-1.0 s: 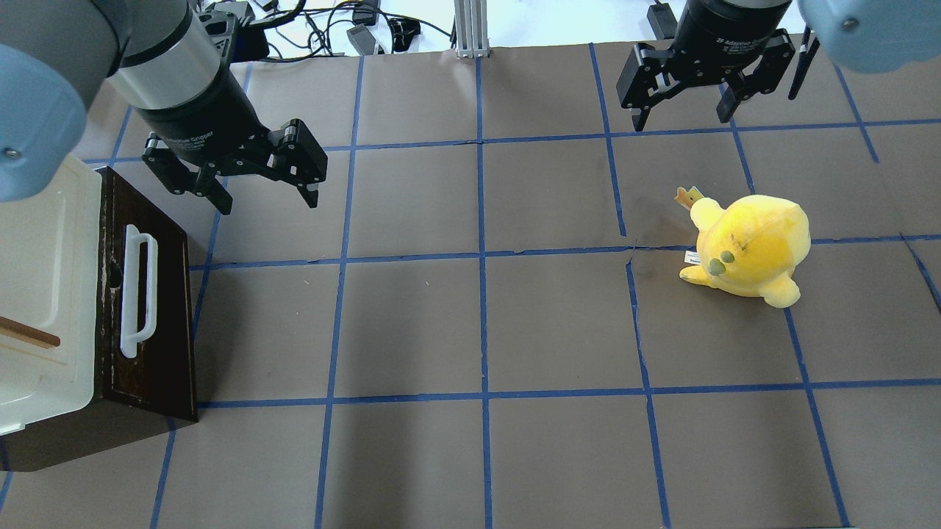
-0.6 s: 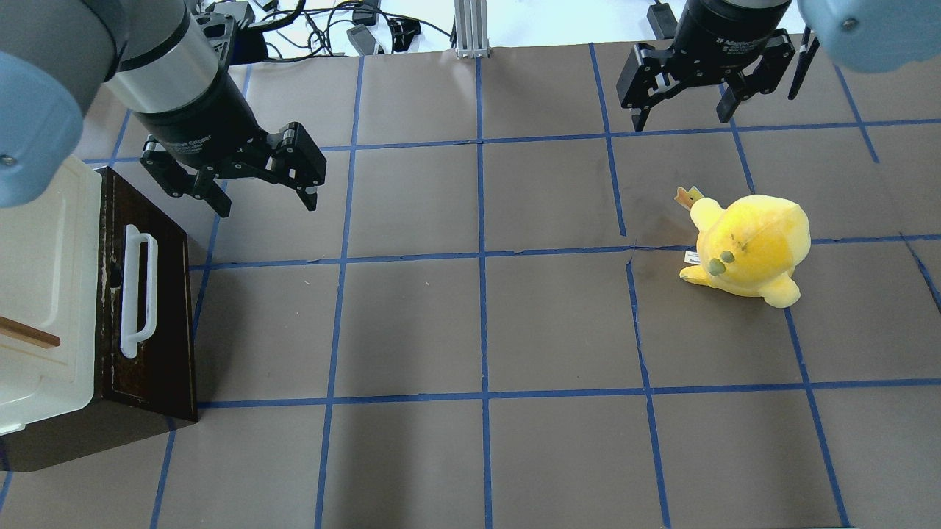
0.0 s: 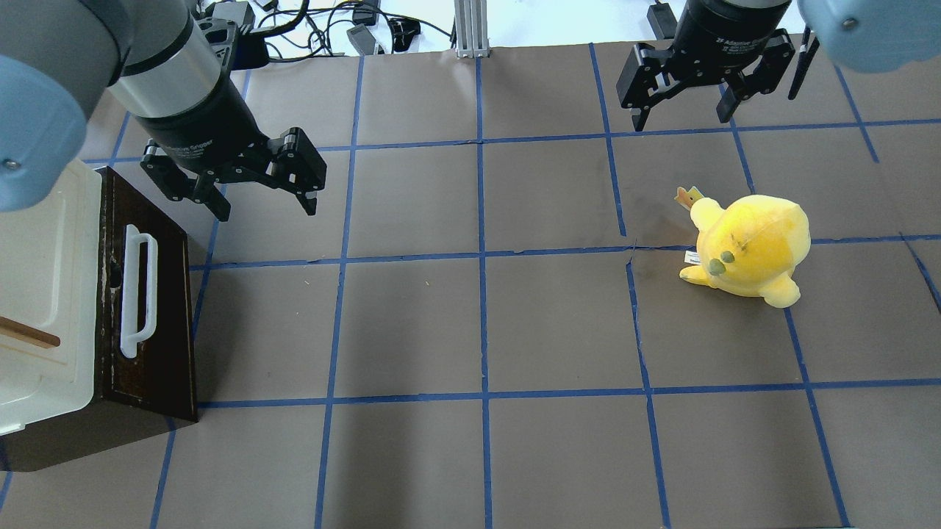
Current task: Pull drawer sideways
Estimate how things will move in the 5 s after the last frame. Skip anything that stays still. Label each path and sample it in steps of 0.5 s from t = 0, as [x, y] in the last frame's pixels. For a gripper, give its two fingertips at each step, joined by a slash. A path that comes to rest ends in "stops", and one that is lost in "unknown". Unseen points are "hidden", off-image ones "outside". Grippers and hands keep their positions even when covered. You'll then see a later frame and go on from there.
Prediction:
dark wooden drawer with white handle: [129, 294] [129, 294] [129, 294] [129, 294] [129, 294] [129, 294] [129, 294] [129, 294] [136, 293] [146, 291] [153, 290]
robot's left gripper: [233, 217]/[312, 210] [201, 238]/[280, 241] [187, 265]/[259, 275] [147, 269]/[208, 297] [140, 264]/[187, 296] [142, 272]/[165, 290] [129, 268]/[151, 286] [137, 276]/[148, 284] [148, 274]/[158, 282] [170, 266]/[181, 274] [192, 261]/[202, 270]

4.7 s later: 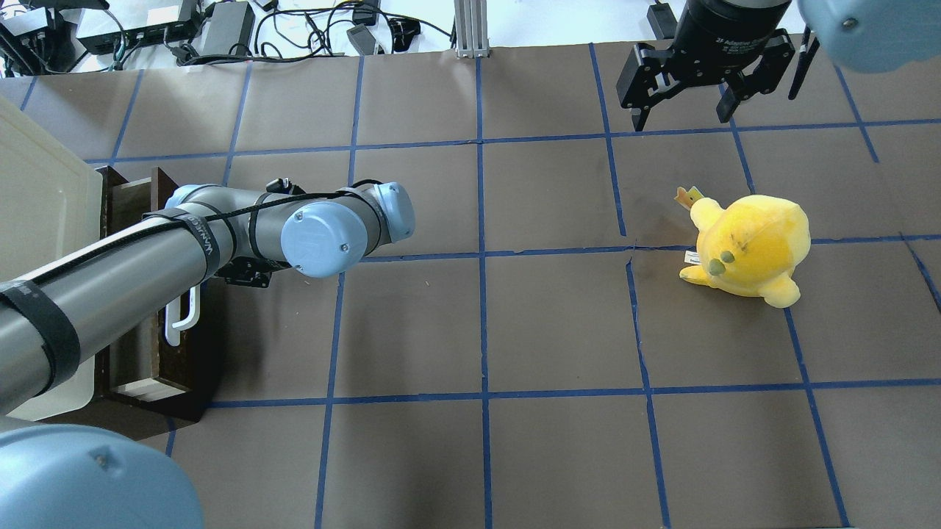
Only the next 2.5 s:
robot's left gripper: [180, 263]/[190, 272] [200, 259]/[210, 268] [210, 255]/[219, 265] [204, 242]/[244, 274] [220, 236]/[282, 267] [239, 247]/[316, 266]

